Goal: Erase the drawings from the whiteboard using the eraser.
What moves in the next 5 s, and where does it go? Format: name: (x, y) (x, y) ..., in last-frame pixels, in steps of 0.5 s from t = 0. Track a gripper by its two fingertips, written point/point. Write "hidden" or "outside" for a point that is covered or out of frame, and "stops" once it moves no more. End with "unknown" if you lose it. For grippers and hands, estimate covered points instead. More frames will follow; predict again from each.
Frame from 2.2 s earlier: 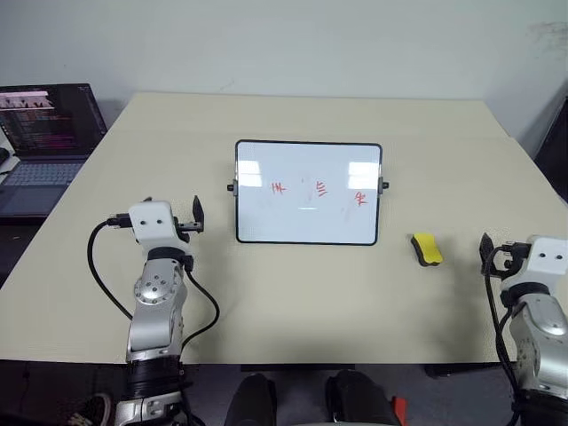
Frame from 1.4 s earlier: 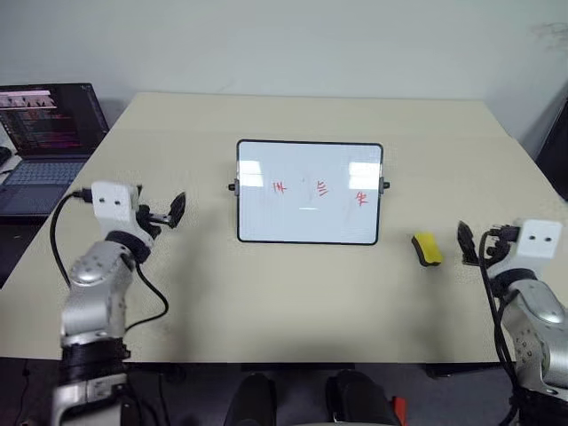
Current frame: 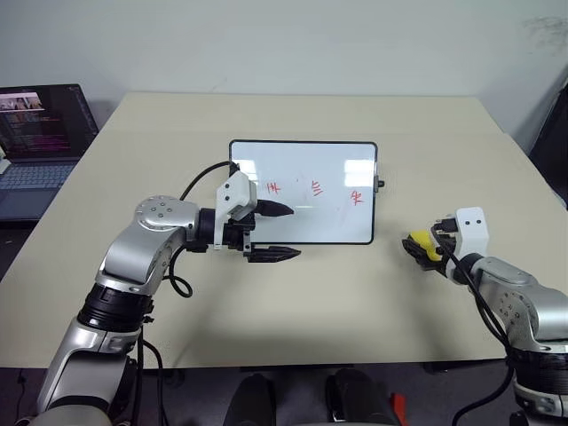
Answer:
yellow and black eraser: (427, 249) (424, 246) (423, 243) (412, 228) (332, 196) hidden hidden hidden hidden hidden hidden
left gripper: (294, 212)/(302, 252) (293, 215)/(301, 255) (292, 219)/(301, 259) (263, 222)/(279, 254) (232, 215)/(255, 240) (226, 211)/(251, 235) (229, 211)/(254, 235) (233, 212)/(257, 237) (237, 213)/(260, 239) (240, 214)/(262, 240) (242, 210)/(265, 236)
right gripper: (402, 240)/(441, 226) (406, 237)/(434, 230) (408, 236)/(431, 231) (396, 223)/(419, 218) (319, 197)/(339, 188) (272, 186)/(287, 173) (269, 189)/(282, 175) (268, 199)/(279, 184) (273, 200)/(283, 185) (275, 202)/(286, 187) (281, 195)/(297, 181)

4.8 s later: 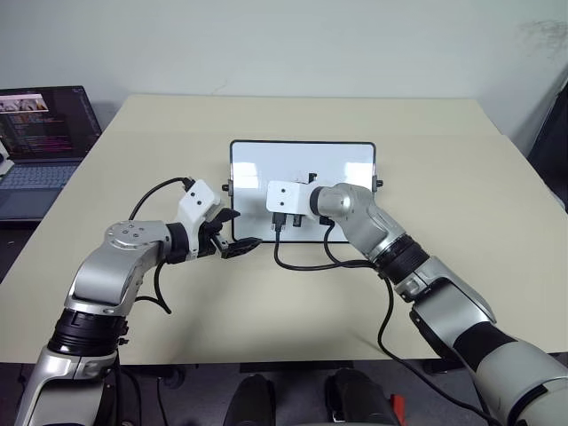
yellow and black eraser: hidden (308, 173) (340, 204) (326, 192) (322, 190) hidden (334, 187) hidden (325, 204) hidden (318, 167)
left gripper: (240, 214)/(263, 241) (245, 203)/(268, 230) (258, 200)/(279, 227) (261, 202)/(280, 230) (261, 208)/(280, 235) (262, 211)/(282, 240) (264, 212)/(282, 241) (264, 214)/(283, 242) (263, 216)/(282, 245) (265, 215)/(283, 244) (267, 214)/(286, 242)
right gripper: (274, 208)/(285, 193) (292, 176)/(315, 162) (328, 208)/(348, 196) (316, 197)/(334, 184) (315, 193)/(331, 179) (320, 189)/(335, 174) (325, 193)/(340, 178) (317, 196)/(332, 180) (307, 198)/(321, 183) (295, 178)/(312, 164) (304, 171)/(325, 158)

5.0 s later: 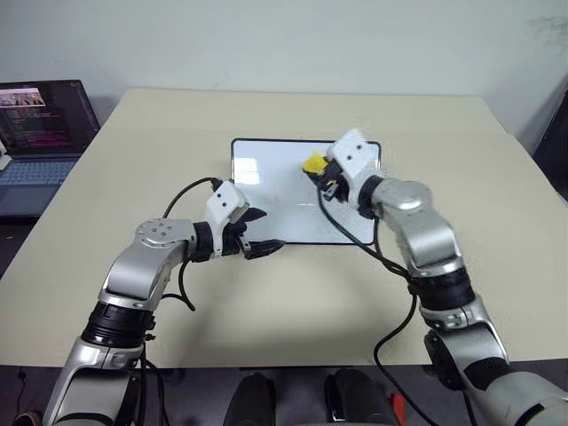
yellow and black eraser: (318, 167) (366, 203) (369, 208) (368, 185) (370, 190) (369, 205) (368, 196) (362, 187) (359, 191) (359, 204) (398, 221)
left gripper: (267, 214)/(286, 242) (281, 208)/(298, 239) (291, 203)/(307, 236) (292, 210)/(306, 242) (291, 212)/(305, 244) (290, 214)/(304, 246) (289, 216)/(304, 247) (290, 217)/(304, 248) (295, 213)/(310, 244) (303, 206)/(319, 239) (332, 204)/(345, 240)
right gripper: (304, 171)/(325, 158) (350, 203)/(375, 193) (356, 212)/(377, 201) (358, 190)/(376, 177) (361, 196)/(378, 182) (360, 211)/(376, 196) (359, 202)/(375, 187) (353, 193)/(369, 178) (348, 197)/(367, 183) (344, 207)/(367, 195) (383, 218)/(407, 211)

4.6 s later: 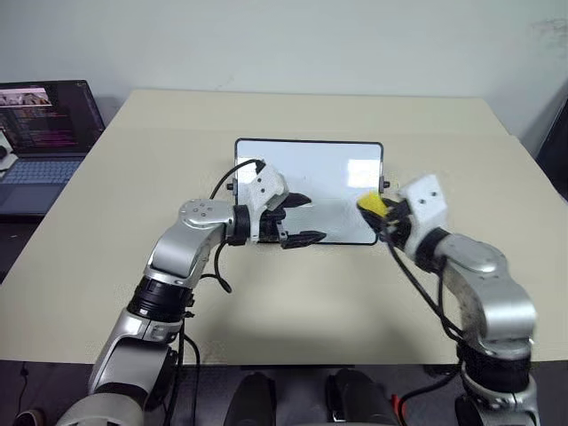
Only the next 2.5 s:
yellow and black eraser: (374, 207) (404, 224) (426, 238) (427, 240) stops
left gripper: (311, 201)/(327, 235) (338, 205)/(350, 242) (359, 207)/(369, 246) (288, 215)/(310, 238) (216, 222)/(252, 231) (190, 225)/(231, 227)
right gripper: (358, 207)/(382, 198) (389, 221)/(414, 215) (412, 233)/(437, 228) (408, 243)/(440, 240) (404, 254)/(443, 252) (408, 257)/(450, 256)

